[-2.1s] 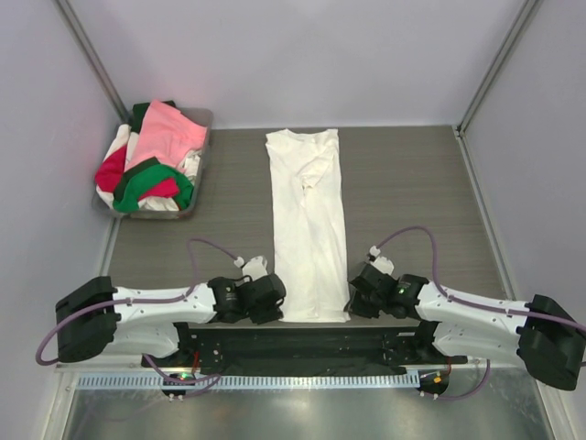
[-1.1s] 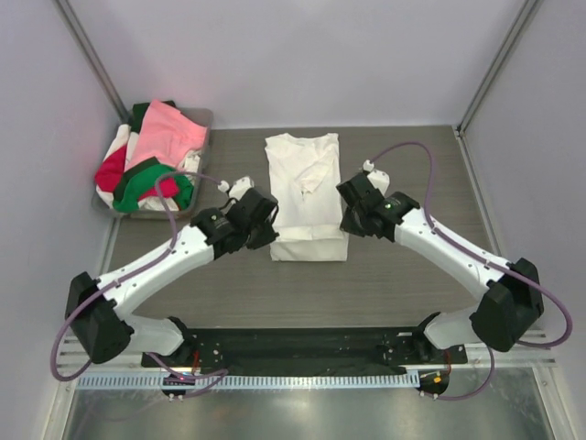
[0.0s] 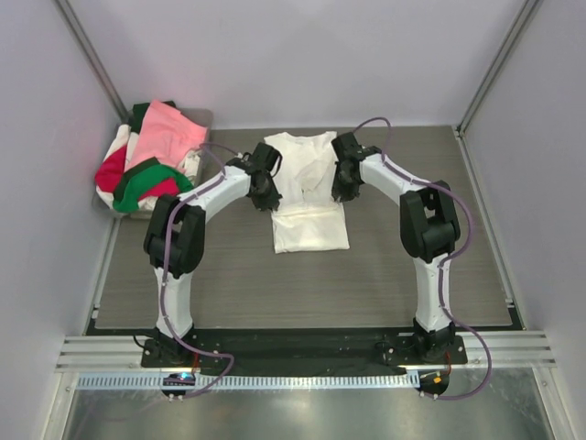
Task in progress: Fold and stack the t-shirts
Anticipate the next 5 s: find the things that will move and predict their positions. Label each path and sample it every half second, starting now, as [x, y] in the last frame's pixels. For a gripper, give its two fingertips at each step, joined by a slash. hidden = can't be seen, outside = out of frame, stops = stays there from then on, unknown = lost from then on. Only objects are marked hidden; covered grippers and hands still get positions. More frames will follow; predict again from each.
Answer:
robot's left gripper: [273, 209]/[275, 208] [250, 196]/[266, 189] [213, 247]/[230, 243] [206, 251]/[223, 248] [210, 252]/[227, 249] [251, 250]/[265, 244] [273, 250]/[284, 244] [277, 248]/[283, 245] [273, 254]/[280, 251] [276, 253]/[278, 252] [271, 252]/[271, 252]
robot's right gripper: [337, 198]/[342, 199] [332, 183]/[351, 187] [305, 225]/[320, 225] [304, 207]/[319, 207] [326, 169]/[345, 172] [343, 240]/[359, 245] [342, 238]/[352, 242] [341, 238]/[348, 242] [339, 239]/[347, 242] [342, 243]/[348, 246] [347, 250]/[347, 250]

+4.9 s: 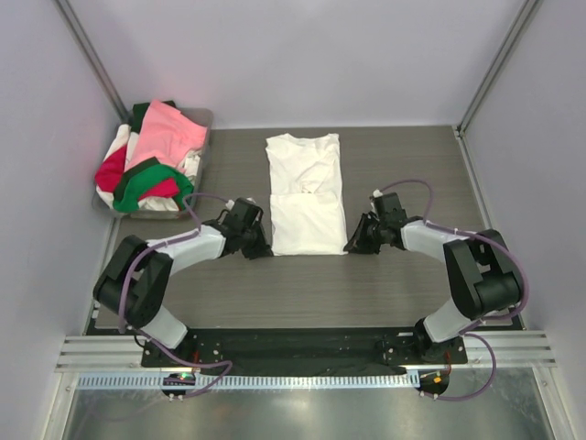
white t-shirt: [307, 196] [307, 212] [322, 236] [331, 247] [343, 255] [344, 255] [331, 240] [311, 218] stops
robot's left gripper: [271, 253]/[271, 253] [270, 264]/[270, 264] [259, 275]/[259, 275] [270, 282]/[280, 280] [300, 290]/[311, 289] [273, 252]/[289, 247] [281, 224]/[281, 224] [267, 187]/[286, 183] [245, 226]/[263, 221] [254, 275]/[270, 267] [268, 274]/[276, 270]
robot's right gripper: [347, 249]/[347, 249] [351, 258]/[351, 258] [366, 268]/[366, 268] [369, 254]/[370, 254] [377, 267]/[410, 280] [381, 267]/[414, 280] [370, 268]/[401, 281] [357, 265]/[386, 277] [344, 276]/[363, 287] [340, 279]/[343, 280] [339, 279]/[340, 280]

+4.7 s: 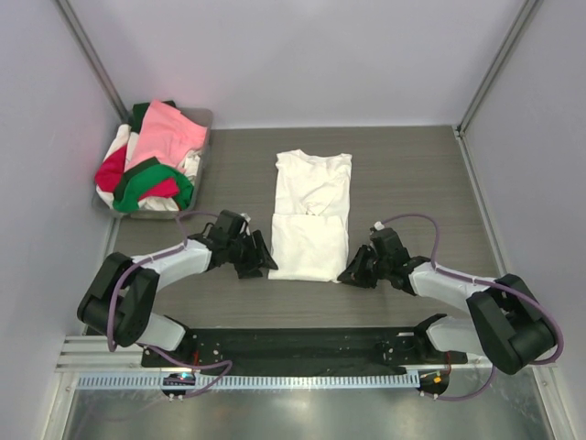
white t-shirt: [311, 218] [311, 218] [308, 230] [304, 236] [303, 229] [303, 223] [301, 220] [303, 215] [304, 214] [306, 219] [307, 222]
robot's left gripper: [263, 274]/[277, 267] [271, 275]/[277, 272] [274, 280]/[274, 280] [261, 282]/[261, 282] [259, 238]/[259, 238] [265, 200]/[265, 200] [266, 190]/[266, 190] [258, 173]/[265, 169] [262, 189]/[272, 183] [277, 240]/[284, 235] [258, 225]/[272, 218]
robot's right gripper: [340, 279]/[341, 280] [339, 279]/[340, 279] [343, 285]/[344, 285] [348, 286]/[349, 287] [350, 244]/[351, 245] [351, 205]/[353, 205] [345, 195]/[346, 196] [336, 173]/[355, 178] [322, 196]/[335, 201] [326, 241]/[335, 245] [337, 229]/[365, 237]

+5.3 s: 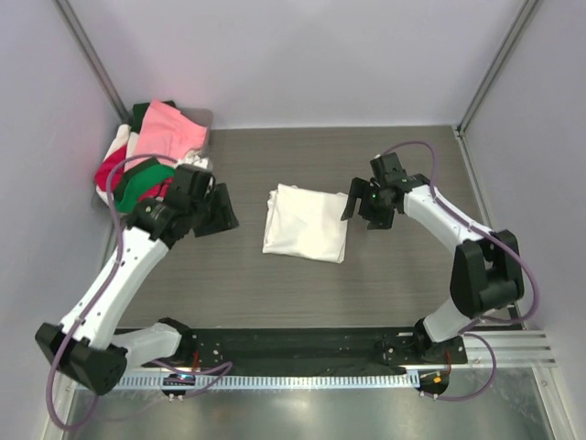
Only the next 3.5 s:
white t-shirt: [306, 224] [308, 222] [337, 204] [399, 168] [423, 152] stops
robot's left gripper: [220, 227]/[238, 223] [190, 249]/[211, 244] [183, 250]/[206, 244] [182, 249]/[204, 243] [183, 250]/[204, 244] [184, 250]/[206, 244] [179, 249]/[201, 242] [177, 249]/[198, 241]
robot's right gripper: [343, 218]/[368, 226] [338, 214]/[348, 217] [367, 194]/[367, 194] [430, 158]/[430, 158] [446, 134]/[456, 136] [443, 98]/[471, 110] [364, 197]/[395, 207] [333, 265]/[357, 268]

